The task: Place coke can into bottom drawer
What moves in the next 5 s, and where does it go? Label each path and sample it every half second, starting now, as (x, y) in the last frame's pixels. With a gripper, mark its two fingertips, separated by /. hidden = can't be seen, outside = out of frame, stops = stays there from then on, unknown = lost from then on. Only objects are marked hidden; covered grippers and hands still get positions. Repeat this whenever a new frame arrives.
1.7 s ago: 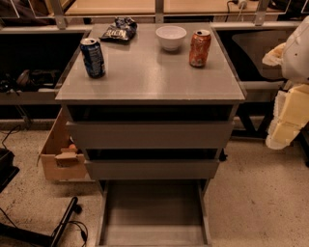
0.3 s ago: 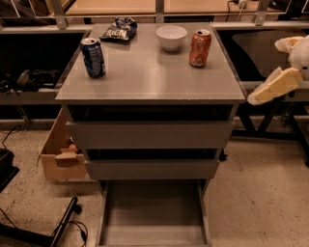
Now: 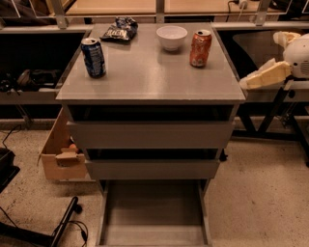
red coke can: (200, 48) (200, 48) (200, 48) (200, 48) (200, 48) (197, 48) (197, 47) (197, 44) (198, 37) (199, 31) (205, 31)
robot gripper: (241, 84)/(274, 37) (236, 74)/(271, 30) (225, 66)/(260, 28) (208, 58)/(242, 31) (188, 53)/(222, 33) (183, 48)/(207, 35) (184, 45)/(200, 36) (186, 42)/(199, 33) (186, 38)/(201, 24) (186, 36)/(203, 15) (194, 39)/(209, 12)

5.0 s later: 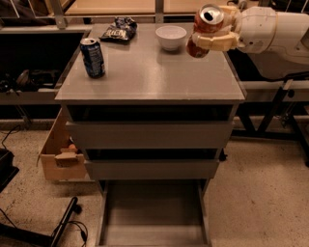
red coke can: (205, 31) (203, 34) (203, 37) (210, 48) (231, 75) (216, 133) (201, 182) (199, 192) (183, 202) (166, 210) (154, 210)
robot gripper: (194, 39)/(209, 12) (192, 42)/(206, 15) (191, 45)/(205, 17) (198, 56)/(212, 27) (217, 83)/(233, 53) (206, 144)/(214, 114) (197, 196)/(194, 168) (193, 205)/(192, 179) (177, 214)/(176, 189) (161, 220)/(160, 199) (149, 218)/(149, 199)

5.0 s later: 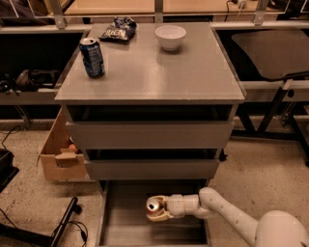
red coke can: (154, 210) (143, 214) (133, 218) (130, 221) (130, 221) (131, 223) stops
robot gripper: (149, 218)/(149, 199) (139, 222)/(139, 203) (129, 226)/(129, 207) (126, 230)/(126, 211) (127, 229)/(126, 211) (127, 232)/(125, 209) (130, 237)/(127, 205) (135, 241)/(134, 200) (145, 239)/(146, 195) (167, 231)/(172, 187) (180, 226)/(192, 181)

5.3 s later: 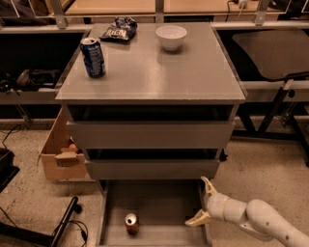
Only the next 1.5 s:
robot gripper: (186, 223)/(202, 178) (196, 222)/(211, 174) (207, 228)/(223, 178) (213, 232)/(230, 181)

